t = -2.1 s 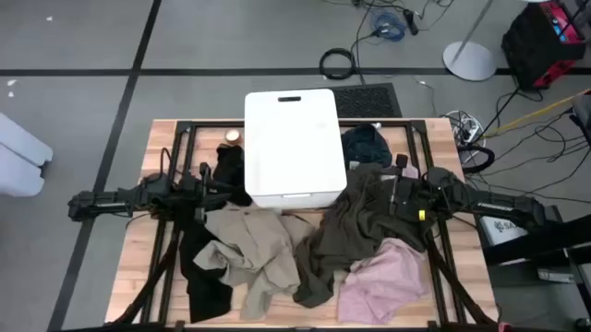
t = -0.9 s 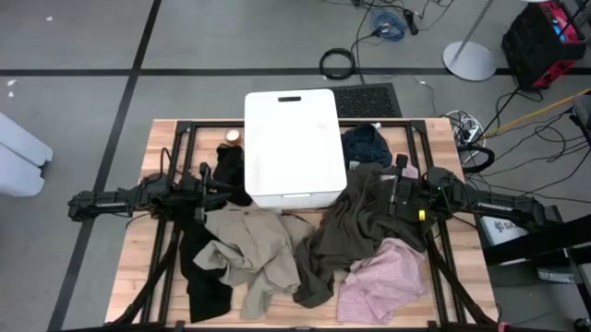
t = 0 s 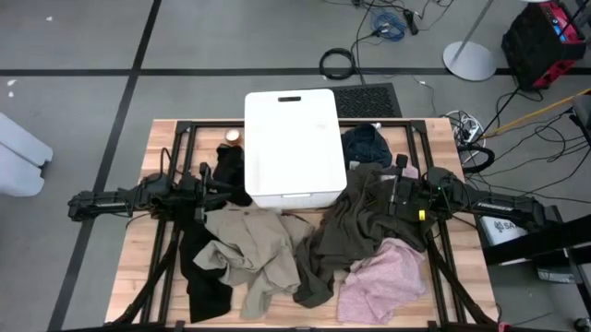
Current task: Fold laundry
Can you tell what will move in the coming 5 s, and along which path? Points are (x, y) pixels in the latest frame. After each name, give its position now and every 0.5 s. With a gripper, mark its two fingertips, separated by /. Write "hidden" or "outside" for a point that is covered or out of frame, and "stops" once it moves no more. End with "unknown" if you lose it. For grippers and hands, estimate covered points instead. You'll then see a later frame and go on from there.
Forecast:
robot's left gripper: (233, 188)/(232, 195) (233, 187)/(232, 195) (233, 188)/(232, 195) (233, 188)/(232, 195) (233, 187)/(232, 195) (233, 187)/(232, 195) (229, 174)/(230, 181) (227, 165)/(229, 172) (226, 168)/(227, 175) (227, 173)/(227, 180) (225, 167)/(227, 174)
robot's right gripper: (366, 186)/(368, 174) (366, 186)/(368, 174) (366, 186)/(368, 174) (366, 186)/(368, 174) (366, 184)/(369, 172) (367, 184)/(369, 172) (372, 174)/(373, 164) (372, 167)/(375, 158) (372, 168)/(375, 159) (370, 177)/(370, 169) (366, 177)/(369, 170)

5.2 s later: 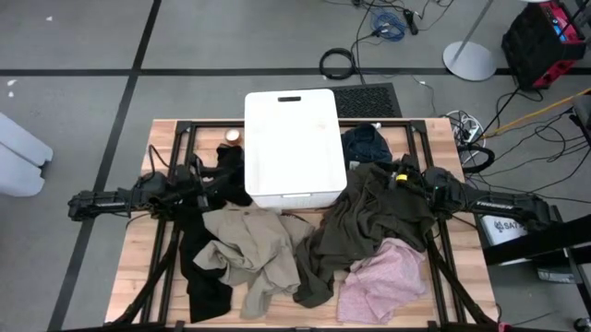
robot's left gripper: (228, 170)/(230, 177) (229, 171)/(230, 178) (222, 164)/(224, 171) (223, 156)/(224, 164) (237, 159)/(239, 168) (238, 176)/(238, 186) (231, 182)/(229, 191) (228, 181)/(226, 191) (227, 180)/(224, 190) (228, 180)/(225, 190) (232, 183)/(229, 192)
robot's right gripper: (368, 168)/(373, 161) (372, 158)/(378, 153) (368, 155)/(376, 148) (366, 152)/(375, 145) (359, 164)/(366, 158) (347, 178)/(351, 173) (347, 220)/(345, 215) (363, 266)/(364, 261) (393, 259)/(400, 248) (392, 257)/(398, 247) (389, 255)/(389, 255)

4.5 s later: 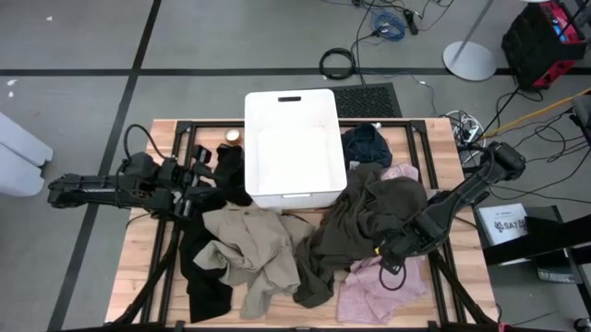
pink button-up shirt: (383, 261) (383, 261) (371, 258) (350, 261) (336, 264) (330, 266) (328, 270) (325, 271) (324, 272) (315, 263) (272, 249)
dark olive garment: (358, 228) (358, 228) (357, 229) (359, 232) (361, 234) (361, 235) (361, 236) (361, 236) (361, 236) (357, 236) (338, 247)
robot's left gripper: (228, 180)/(225, 190) (232, 183)/(229, 192) (221, 196)/(215, 206) (226, 205)/(220, 215) (240, 218)/(233, 227) (282, 223)/(279, 233) (292, 225)/(285, 243) (296, 222)/(290, 243) (297, 224)/(294, 235) (283, 230)/(283, 231) (220, 185)/(220, 185)
robot's right gripper: (392, 257)/(398, 247) (389, 255)/(389, 255) (369, 256)/(369, 256) (371, 240)/(371, 240) (343, 223)/(343, 223) (308, 234)/(308, 234) (299, 240)/(299, 240) (287, 230)/(287, 230) (289, 237)/(289, 236) (316, 238)/(314, 221) (338, 238)/(339, 221)

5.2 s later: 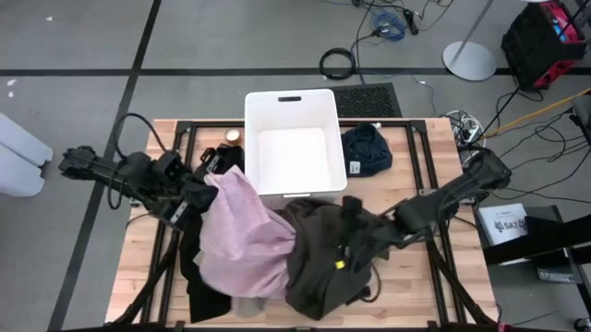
pink button-up shirt: (248, 243) (250, 245) (257, 244) (249, 236) (254, 240) (256, 241) (257, 241) (257, 241) (264, 236) (267, 235) (269, 238)
dark olive garment: (327, 254) (327, 255) (333, 250) (351, 236) (352, 236) (356, 236) (360, 236) (365, 236) stops
robot's left gripper: (223, 187)/(223, 187) (226, 188)/(226, 188) (209, 185)/(208, 186) (172, 173)/(171, 174) (186, 174)/(185, 175) (191, 176)/(190, 178) (193, 177)/(192, 179) (193, 174)/(192, 175) (210, 143)/(210, 144) (219, 148)/(219, 149) (223, 158)/(223, 159)
robot's right gripper: (325, 246)/(326, 230) (331, 254)/(330, 239) (358, 223)/(358, 223) (373, 207)/(374, 207) (341, 217)/(344, 208) (326, 235)/(329, 224) (364, 214)/(365, 213) (374, 218)/(375, 217) (358, 214)/(362, 205) (351, 221)/(355, 212) (344, 264)/(345, 254)

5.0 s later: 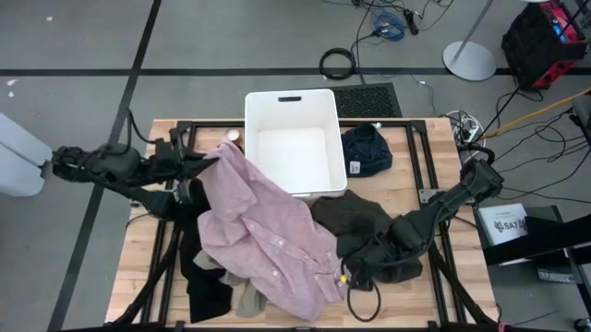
pink button-up shirt: (269, 238) (271, 241) (272, 243) (272, 243) (269, 242) (268, 241) (268, 241) (269, 238) (267, 233) (257, 228) (257, 224)
dark olive garment: (367, 236) (367, 236) (365, 237) (362, 239) (356, 243) stops
robot's left gripper: (223, 158)/(223, 159) (231, 166)/(232, 173) (232, 176)/(228, 195) (237, 247)/(220, 266) (292, 274)/(284, 291) (294, 278)/(287, 293) (295, 270)/(290, 283) (294, 276)/(294, 276) (261, 249)/(261, 250) (247, 219)/(247, 219) (252, 199)/(252, 199)
robot's right gripper: (344, 264)/(345, 254) (350, 268)/(350, 257) (352, 268)/(351, 258) (343, 256)/(343, 249) (332, 238)/(333, 232) (333, 234)/(335, 227) (334, 233)/(335, 227) (333, 235)/(334, 229) (334, 248)/(334, 240) (315, 255)/(317, 247) (300, 268)/(301, 261)

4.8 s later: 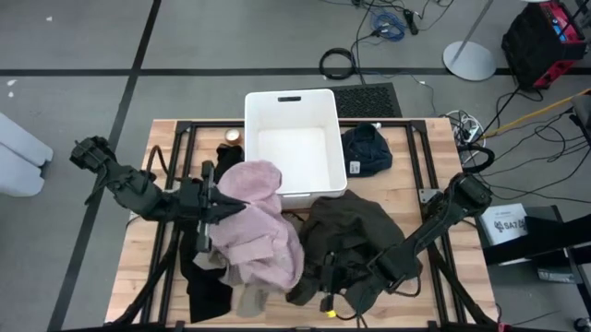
pink button-up shirt: (256, 226) (259, 222) (259, 221) (258, 221) (257, 220) (257, 219) (258, 218) (267, 217) (278, 215) (280, 213) (281, 210)
robot's left gripper: (251, 204)/(250, 204) (254, 195)/(254, 195) (253, 195)/(253, 195) (253, 195)/(253, 195) (253, 195)/(253, 196) (253, 195)/(253, 195) (253, 197)/(253, 201) (233, 177)/(233, 193) (270, 236)/(269, 253) (317, 272)/(314, 288) (326, 241)/(325, 251)
robot's right gripper: (299, 271)/(301, 263) (289, 270)/(290, 262) (277, 261)/(281, 247) (273, 269)/(278, 247) (269, 253)/(276, 233) (271, 248)/(275, 237) (276, 241)/(276, 241) (314, 208)/(314, 208) (336, 186)/(336, 186) (334, 172)/(334, 172) (332, 173)/(332, 173)

